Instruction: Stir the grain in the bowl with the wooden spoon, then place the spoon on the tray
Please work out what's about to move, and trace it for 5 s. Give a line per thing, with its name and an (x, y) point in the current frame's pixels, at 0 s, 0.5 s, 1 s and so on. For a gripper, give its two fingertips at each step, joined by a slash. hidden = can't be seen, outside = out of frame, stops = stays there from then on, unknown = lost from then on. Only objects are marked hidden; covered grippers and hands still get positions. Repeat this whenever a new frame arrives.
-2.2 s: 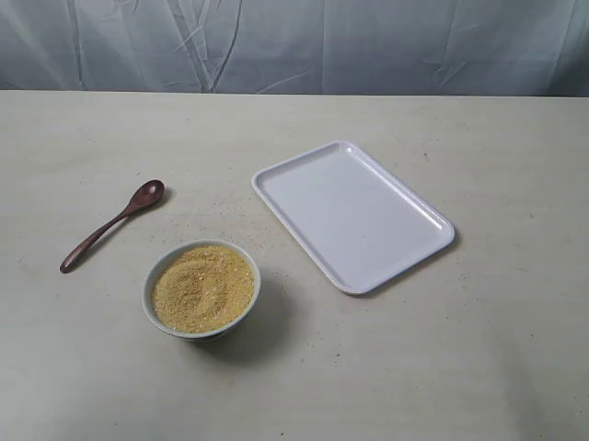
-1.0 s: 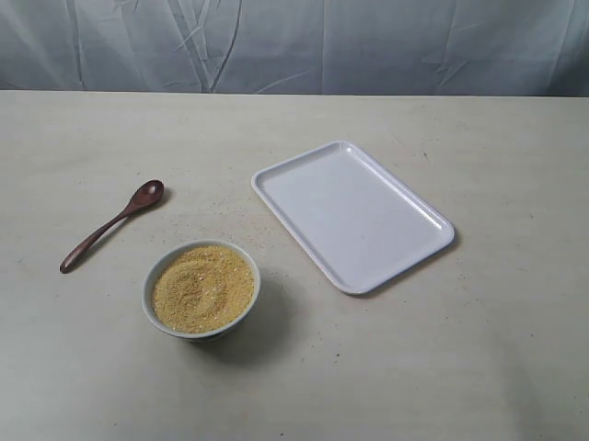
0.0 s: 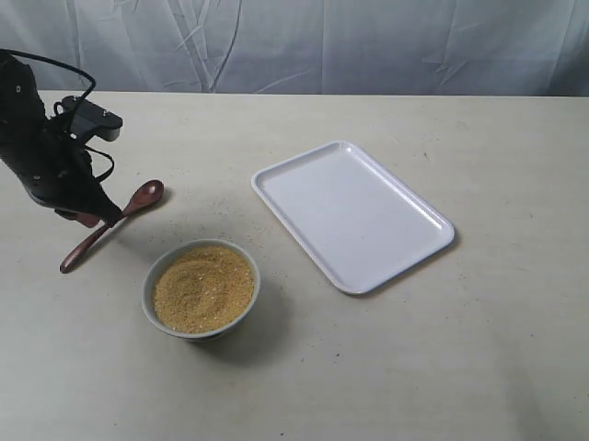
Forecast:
dark wooden spoon: (116, 221) (116, 221) (123, 191) (144, 194) (168, 249) (166, 278) stops
robot's left gripper: (84, 215)/(96, 223) (91, 223)/(115, 238) (101, 231)/(109, 236) (147, 184)/(152, 192) (133, 266)/(132, 278) (149, 270)/(148, 284) (132, 212)/(148, 238) (120, 199)/(140, 192) (55, 334)/(86, 283) (25, 325)/(43, 267) (33, 346)/(52, 285)

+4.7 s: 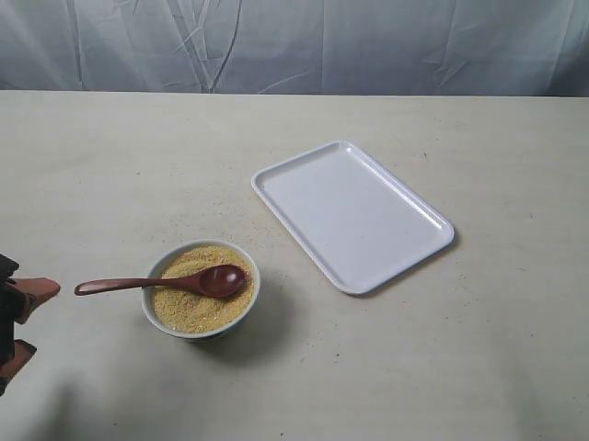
dark wooden spoon: (167, 282) (167, 282) (167, 282) (168, 281) (170, 286) (153, 319) (158, 294) (171, 242) (196, 267) (219, 266) (205, 268)
bowl of yellow grain: (202, 290) (202, 290) (202, 290) (202, 290) (202, 297) (205, 328) (213, 344) stops
robot's left gripper: (27, 342)/(48, 283) (36, 337)/(56, 277) (64, 317)/(91, 260) (97, 300)/(128, 247) (106, 284)/(124, 256) (113, 269)/(117, 263) (115, 244)/(118, 237) (148, 136)/(153, 132) (214, 180)/(219, 181) (238, 186)/(243, 186) (217, 185)/(223, 186)

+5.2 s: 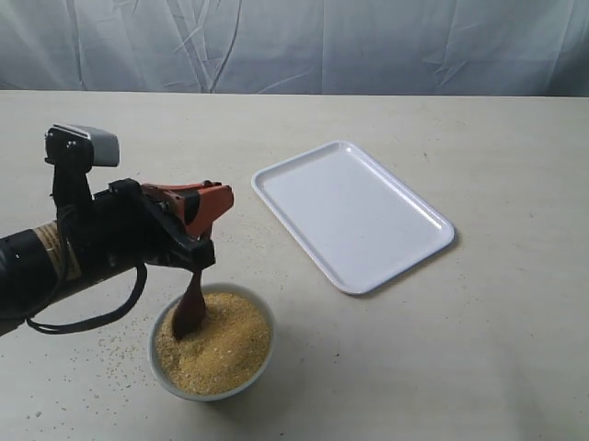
dark wooden spoon: (196, 270) (211, 267) (211, 263) (213, 277) (218, 261) (212, 259) (215, 273) (211, 241) (223, 186) (275, 174) (321, 197)
robot's left gripper: (227, 194)/(232, 196) (244, 174)/(249, 176) (234, 193)/(239, 196) (254, 220)/(259, 223) (246, 174)/(250, 176) (233, 187)/(238, 188) (247, 218)/(252, 219) (238, 168)/(244, 169) (233, 93)/(239, 91) (292, 93)/(296, 87) (336, 153)/(341, 144)

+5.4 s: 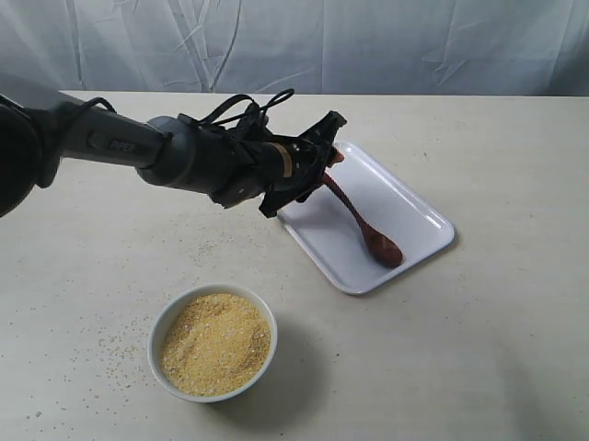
robot's left gripper: (323, 180)/(342, 156) (278, 162)/(308, 144) (199, 92)/(211, 93) (156, 166)/(156, 166) (73, 195)/(73, 195) (36, 259)/(37, 259) outside outside outside outside outside

